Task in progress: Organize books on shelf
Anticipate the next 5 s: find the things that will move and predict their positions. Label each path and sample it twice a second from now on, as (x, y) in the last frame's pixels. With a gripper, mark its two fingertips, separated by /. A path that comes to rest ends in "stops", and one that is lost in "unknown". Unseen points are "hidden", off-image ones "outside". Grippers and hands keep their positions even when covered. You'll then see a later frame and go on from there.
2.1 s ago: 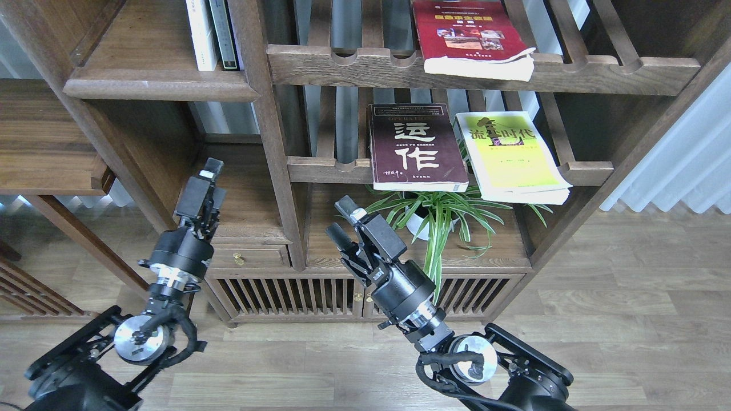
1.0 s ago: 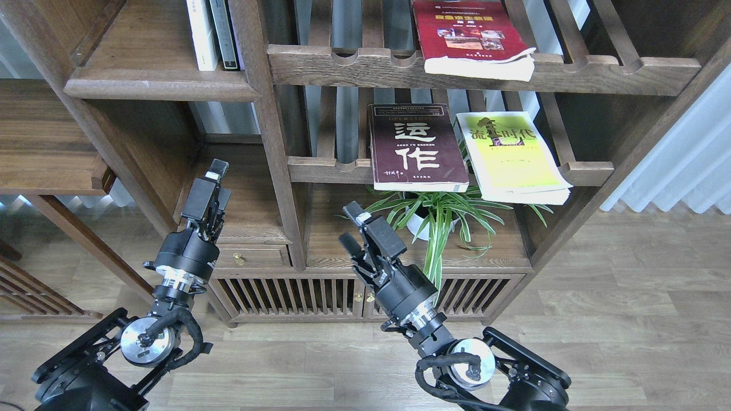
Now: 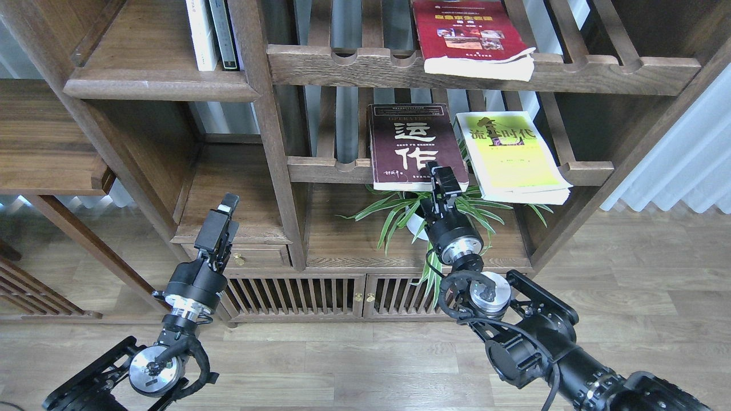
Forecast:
maroon book with white characters: (416, 146) (416, 146) (416, 146) (416, 146) (416, 144) (416, 139) (378, 134) (385, 140) (373, 177) (358, 216) (341, 259)
robot's left gripper: (216, 198)/(266, 217) (218, 201)/(268, 220) (216, 203)/(265, 221) (214, 205)/(264, 223) (212, 212)/(261, 229) (208, 217)/(256, 233) (208, 227)/(256, 244) (210, 232)/(258, 246) (231, 241)/(276, 256) (236, 244)/(279, 264) (254, 258)/(293, 286)
robot's right gripper: (448, 181)/(405, 188) (451, 175)/(409, 182) (457, 180)/(418, 186) (453, 174)/(420, 179) (439, 163)/(434, 164) (437, 153)/(436, 153) (402, 149)/(400, 149) (414, 159)/(412, 159) (408, 195)/(406, 195) (398, 238)/(396, 239) (380, 267)/(378, 269)

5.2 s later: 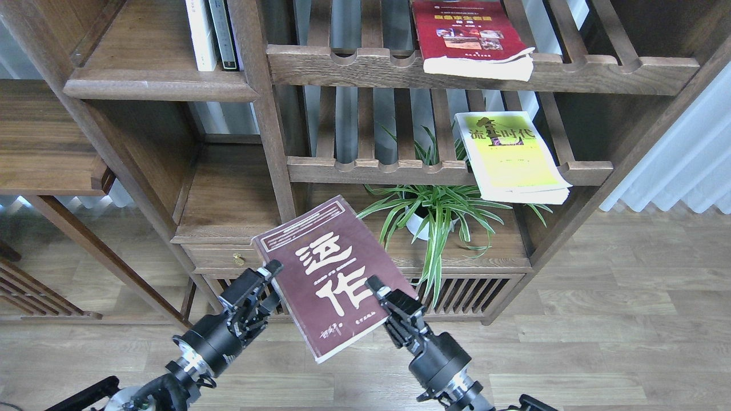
maroon book with white characters: (333, 277) (323, 287) (320, 291) (319, 294) (318, 296) (318, 299) (316, 300) (304, 298) (269, 271) (241, 213) (193, 140)
robot's left gripper: (269, 264)/(306, 294) (288, 276)/(322, 306) (289, 275)/(323, 306) (288, 279)/(321, 310) (300, 286)/(314, 299) (312, 304)/(316, 308) (311, 301)/(315, 305) (299, 297)/(303, 300) (267, 271)/(268, 272) (239, 212)/(239, 212) (197, 126)/(197, 126)
robot's right gripper: (371, 277)/(369, 279) (349, 293)/(347, 295) (350, 301)/(347, 303) (353, 295)/(351, 296) (349, 299)/(347, 301) (350, 295)/(348, 296) (361, 289)/(334, 310) (371, 283)/(334, 315) (400, 264)/(360, 292) (395, 259)/(356, 288) (395, 248)/(356, 277)

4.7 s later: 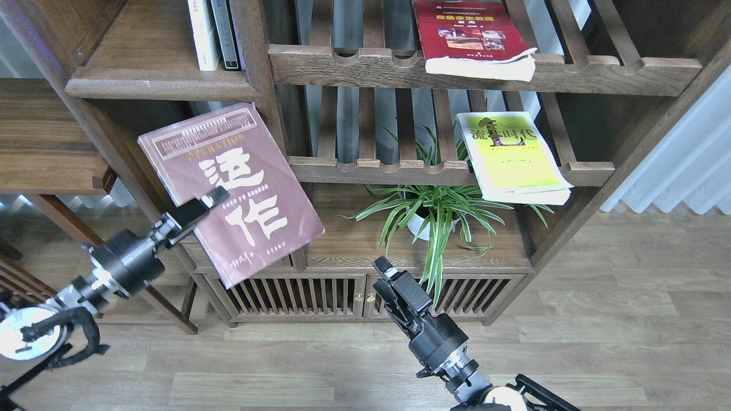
maroon book with white characters: (232, 192) (170, 106) (108, 22) (64, 0) (70, 0) (83, 0) (86, 0) (115, 0) (147, 0) (169, 0) (171, 0)
robot's left gripper: (232, 189)/(232, 189) (173, 91)/(174, 91) outside outside outside outside outside outside outside outside outside
robot's right gripper: (396, 256)/(357, 285) (395, 249)/(355, 277) (393, 251)/(353, 279) (384, 249)/(344, 278) (381, 249)/(341, 279) (368, 255)/(328, 286) stops

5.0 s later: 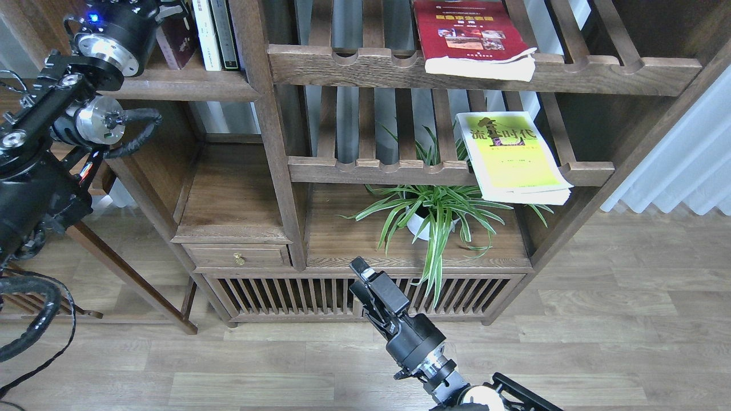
robot's left gripper: outside outside outside outside outside outside outside outside (265, 104)/(327, 138) (278, 166)/(332, 200) (285, 172)/(337, 207)
robot's right gripper: (373, 257)/(332, 287) (374, 257)/(333, 288) (375, 259)/(334, 289) (375, 259)/(334, 289) (377, 258)/(337, 288) (394, 224)/(349, 248) (410, 213)/(365, 232) (449, 194)/(403, 204) (493, 203)/(449, 205) (519, 196)/(475, 196) (520, 185)/(478, 185)

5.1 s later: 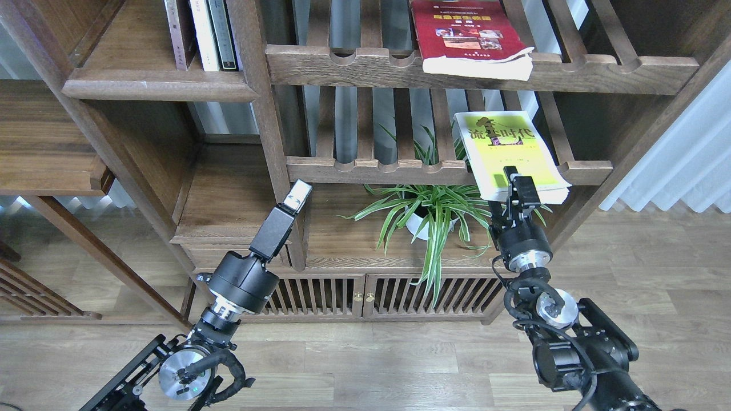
yellow-green book: (512, 155) (512, 155) (512, 153) (514, 153) (517, 154) (486, 170) (439, 191) (393, 211) (351, 231) (332, 241) (328, 243)
robot's left gripper: (285, 172)/(337, 207) (286, 172)/(338, 207) (286, 171)/(338, 207) (282, 179)/(334, 214) (276, 186)/(327, 215) (283, 192)/(330, 220) (284, 200)/(328, 231) (283, 206)/(326, 237) (282, 214)/(324, 243) (285, 211)/(327, 240) (292, 217)/(333, 247)
robot's right gripper: (520, 183)/(477, 183) (518, 173)/(491, 172) (516, 167)/(508, 166) (521, 158)/(519, 157) (521, 168)/(520, 168) (483, 203)/(482, 203) (431, 223)/(430, 223) (404, 227)/(402, 227) (367, 239)/(365, 240) (349, 254)/(347, 255) (349, 254)/(347, 255)

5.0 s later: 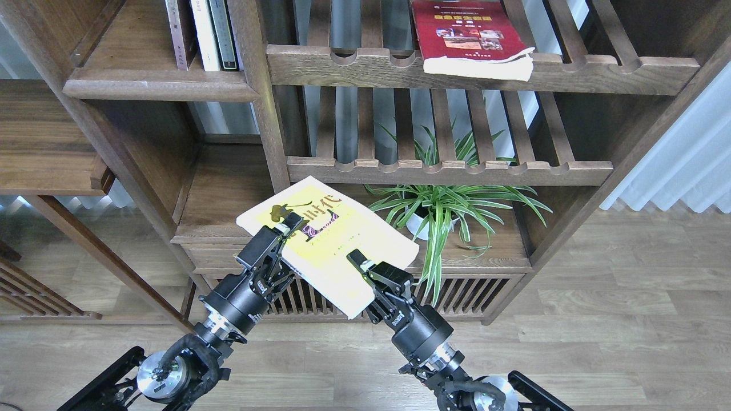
yellow-green book: (328, 243) (327, 242) (324, 237) (323, 235) (321, 236) (320, 236) (320, 235) (318, 236) (316, 237) (310, 239) (299, 242)
robot's left gripper: (292, 217)/(333, 247) (297, 215)/(332, 241) (303, 219)/(333, 242) (312, 219)/(335, 237) (318, 223)/(325, 228) (323, 230)/(326, 233) (323, 231)/(326, 233) (319, 232)/(322, 234) (316, 233)/(320, 235) (315, 234)/(319, 237) (303, 234)/(307, 238)
robot's right gripper: (349, 254)/(347, 255) (348, 253)/(346, 254) (346, 247)/(345, 248) (346, 247)/(344, 248) (341, 252)/(339, 253) (341, 252)/(339, 254) (355, 248)/(325, 270) (346, 253)/(340, 257) (351, 244)/(328, 260) (364, 240)/(329, 264) (377, 244)/(338, 270)

